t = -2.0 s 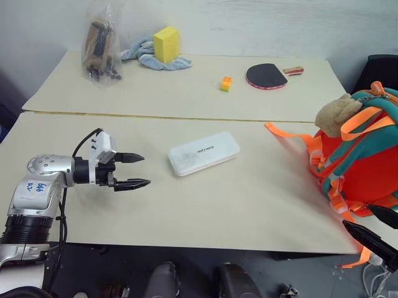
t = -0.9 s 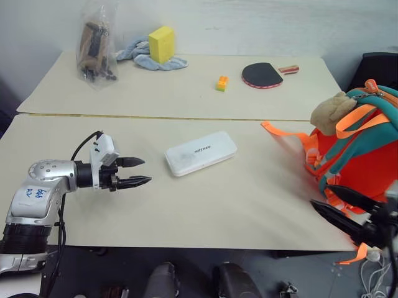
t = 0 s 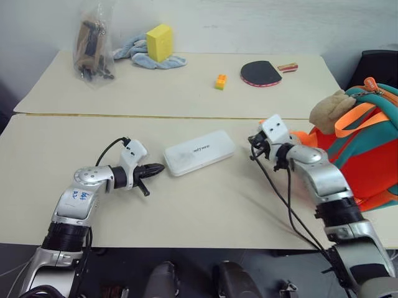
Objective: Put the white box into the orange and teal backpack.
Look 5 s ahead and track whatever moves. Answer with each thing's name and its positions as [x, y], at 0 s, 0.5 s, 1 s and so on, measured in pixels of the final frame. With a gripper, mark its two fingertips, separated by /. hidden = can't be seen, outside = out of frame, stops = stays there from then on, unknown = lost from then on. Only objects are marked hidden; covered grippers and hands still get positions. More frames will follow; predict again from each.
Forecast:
white box: [203, 153] [198, 152] [195, 152] [193, 152] [197, 151] [200, 151] [204, 151] [207, 144] [224, 129] [239, 120] [214, 104]
left gripper: [164, 166]/[165, 168] [166, 166]/[167, 168] [162, 160]/[162, 162] [157, 153]/[157, 156] [164, 153]/[165, 153] [174, 155]/[175, 152] [183, 156]/[186, 151] [196, 150]/[198, 147] [204, 135]/[207, 133] [220, 127]/[224, 127] [201, 112]/[205, 111]
right gripper: [248, 140]/[249, 138] [239, 143]/[240, 142] [235, 147]/[236, 145] [231, 151]/[232, 148] [233, 153]/[234, 151] [235, 154]/[236, 152] [238, 155]/[239, 153] [240, 160]/[242, 158] [275, 182]/[284, 176] [330, 166]/[333, 160] [313, 141]/[318, 136]

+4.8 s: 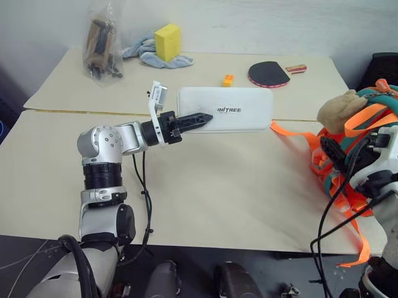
white box: [225, 110] [198, 96] [210, 94] [233, 93] [238, 91] [253, 112] [262, 124] hidden hidden hidden hidden
orange and teal backpack: [366, 152] [353, 149] [328, 154] [315, 159] [319, 165] [319, 165] [319, 164] [319, 163] stops
beige plush keychain: [336, 115] [319, 115] [290, 136] [271, 152] [275, 159] [276, 157] [273, 150] [267, 139] [260, 129] [242, 116] [225, 104]
left gripper: [210, 117]/[213, 117] [188, 103]/[192, 103] [190, 103]/[194, 105] [206, 106]/[210, 110] [210, 101]/[213, 106] [230, 118]/[232, 125] [239, 121]/[239, 133] [235, 107]/[233, 128] [234, 90]/[231, 116] [233, 91]/[233, 115] [232, 93]/[234, 114]
right gripper: [320, 143]/[322, 136] [302, 137]/[311, 135] [298, 164]/[307, 161] [300, 187]/[309, 183] [303, 197]/[312, 192] [306, 197]/[314, 192] [301, 194]/[309, 190] [291, 190]/[299, 187] [286, 187]/[294, 185] [291, 185]/[299, 184] [295, 184]/[303, 183]

